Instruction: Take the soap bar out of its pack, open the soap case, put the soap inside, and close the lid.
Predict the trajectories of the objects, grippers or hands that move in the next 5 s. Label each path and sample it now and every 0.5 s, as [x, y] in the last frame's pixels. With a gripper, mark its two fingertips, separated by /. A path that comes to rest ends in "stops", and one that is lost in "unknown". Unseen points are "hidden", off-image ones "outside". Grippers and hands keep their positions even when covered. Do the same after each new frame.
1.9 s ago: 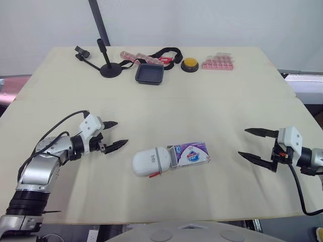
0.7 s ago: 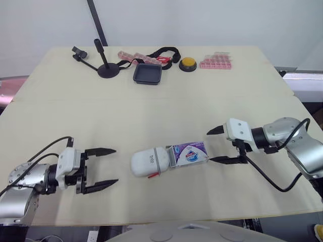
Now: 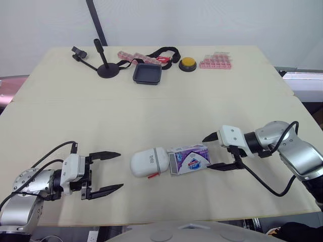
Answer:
purple and white soap pack: [189, 159] [188, 155] [187, 155] [187, 155] [187, 155] [189, 155] [191, 155] [207, 142] [211, 138] [215, 134] [223, 124]
left gripper: [121, 154]/[124, 184] [122, 153]/[126, 181] [123, 154]/[126, 184] [124, 155]/[127, 185] [125, 154]/[129, 183] [125, 154]/[129, 183] [126, 154]/[130, 183] [126, 150]/[130, 178] [126, 148]/[131, 175] [126, 147]/[132, 173] [127, 146]/[133, 173]
right gripper: [202, 141]/[206, 166] [203, 140]/[208, 166] [200, 137]/[205, 163] [198, 139]/[203, 163] [198, 140]/[202, 161] [202, 141]/[205, 160] [206, 142]/[208, 158] [220, 128]/[223, 143] [223, 123]/[226, 137] [225, 118]/[229, 133] [237, 110]/[239, 124]

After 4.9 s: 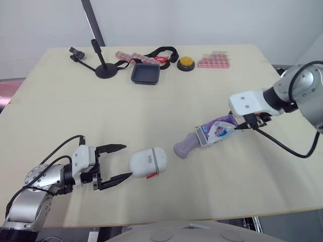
purple and white soap pack: [218, 131] [245, 98] [271, 99] [273, 103] [269, 106] [264, 109] [261, 107] [259, 107] [259, 107] [259, 107] [263, 108]
white soap case body with red tab: [143, 163] [146, 162] [147, 162] [147, 162] [147, 163] [147, 163] [145, 162] [144, 159] [143, 157] [143, 156] [146, 148]
white soap case lid: [161, 160] [164, 159] [164, 159] [164, 159] [165, 160] [165, 160] [162, 159] [162, 157] [162, 155] [161, 154] [164, 146]
left gripper: [127, 146]/[133, 173] [127, 145]/[133, 171] [128, 144]/[133, 171] [129, 145]/[134, 172] [131, 146]/[135, 174] [135, 146]/[137, 174] [143, 146]/[145, 172] [146, 145]/[149, 171] [149, 143]/[151, 168] [149, 143]/[151, 167] [152, 135]/[154, 159]
right gripper: [229, 114]/[234, 129] [266, 95]/[258, 107] [286, 105]/[274, 110] [279, 104]/[266, 112] [265, 99]/[252, 114] [244, 108]/[235, 130] [213, 144]/[215, 175] [211, 144]/[213, 174] [212, 144]/[213, 174] [212, 145]/[213, 175] [204, 138]/[203, 161]

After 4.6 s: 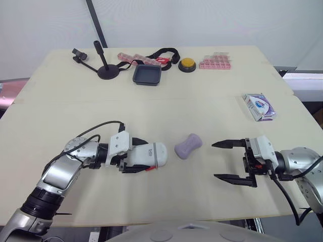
purple and white soap pack: [259, 107] [263, 109] [267, 111] [268, 111] [270, 112] [271, 112] [271, 112] [276, 114] [271, 112] [268, 110] [266, 109]
purple soap bar: [188, 146] [190, 147] [192, 148] [193, 148] [194, 148] [195, 148] [195, 148] [197, 149] [195, 148] [193, 147] [192, 147]
white soap case body with red tab: [143, 156] [146, 146] [150, 135] [155, 134] [157, 135] stops
white soap case lid: [161, 154] [165, 144] [169, 135] [175, 134] [177, 135] [178, 135] [184, 139] [238, 136] [251, 139] [248, 138] [248, 139]
left gripper: [149, 143]/[151, 167] [152, 132]/[154, 157] [156, 122]/[158, 148] [161, 121]/[162, 147] stops
right gripper: [211, 145]/[213, 175] [203, 136]/[200, 157] [194, 128]/[187, 140] [184, 130]/[176, 140] [180, 131]/[172, 139] [179, 133]/[172, 137] [185, 137]/[179, 141] [240, 134]/[233, 142] [255, 134]/[251, 146] [252, 130]/[248, 150] [239, 136]/[234, 159]

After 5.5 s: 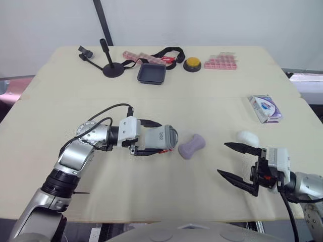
white soap case body with red tab: [158, 138] [151, 140] [152, 140] [151, 137] [146, 135] [144, 135] [140, 138] [133, 141] [139, 140] [138, 139] [134, 139]
gray ribbed soap tray: [163, 138] [156, 141] [156, 141] [155, 139] [153, 138] [154, 139] [156, 142] [158, 145] [163, 144] stops
left gripper: [162, 125]/[164, 150] [157, 129]/[155, 152] [158, 130]/[155, 151] [157, 127]/[153, 148] [152, 125]/[148, 146] [150, 125]/[144, 146] [146, 127]/[140, 148] [140, 131]/[133, 152] [146, 129]/[140, 151] [145, 128]/[140, 150] [141, 127]/[136, 149]
right gripper: [224, 144]/[217, 169] [222, 153]/[214, 180] [222, 155]/[215, 184] [224, 157]/[217, 185] [225, 157]/[218, 184] stops

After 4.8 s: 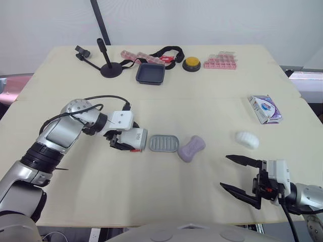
purple and white soap pack: [265, 109] [265, 109] [261, 107] [260, 105] stops
purple soap bar: [192, 149] [191, 149] [188, 148] [188, 147] [188, 147] [187, 147] [187, 147] [167, 140] [162, 136] [157, 138] [158, 140]
gray ribbed soap tray: [164, 143] [164, 143] [160, 144] [159, 143] stops
left gripper: [140, 128]/[135, 149] [142, 126]/[138, 149] [127, 119]/[130, 145] [124, 161]/[130, 191] [124, 161]/[131, 189] [124, 160]/[132, 188] [125, 160]/[133, 187] [120, 161]/[129, 187] [123, 158]/[131, 185] [127, 150]/[136, 176] [133, 138]/[144, 163]
right gripper: [226, 156]/[220, 183] [225, 156]/[219, 182] [219, 139]/[215, 166] [201, 136]/[209, 162] [195, 137]/[203, 160] [189, 139]/[196, 157] [183, 141]/[189, 155] [165, 132]/[167, 147] [160, 127]/[160, 143] [156, 129]/[155, 145] [161, 121]/[160, 142]

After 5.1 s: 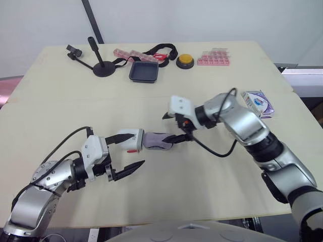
purple soap bar: [158, 140] [158, 140] [160, 140] [161, 140] [162, 140] [162, 140] [161, 140] [159, 140] [160, 139] [161, 138] [174, 142]
gray ribbed soap tray: [158, 142] [158, 142] [160, 142] [161, 141] [162, 141] [162, 141] [161, 141] [159, 141] [160, 141] [161, 139] [174, 144]
left gripper: [135, 135]/[145, 160] [126, 126]/[130, 152] [129, 126]/[126, 150] [133, 127]/[129, 151] [135, 128]/[133, 151] [134, 127]/[132, 150] [133, 125]/[130, 149] [133, 126]/[129, 149] [133, 128]/[129, 152] stops
right gripper: [162, 118]/[161, 141] [182, 129]/[181, 154] [192, 133]/[190, 159] [195, 133]/[193, 159] [197, 133]/[194, 159] [190, 128]/[187, 153] [178, 121]/[174, 145] [166, 125]/[161, 147] [164, 130]/[159, 150] [163, 131]/[158, 147] [175, 135]/[172, 152]

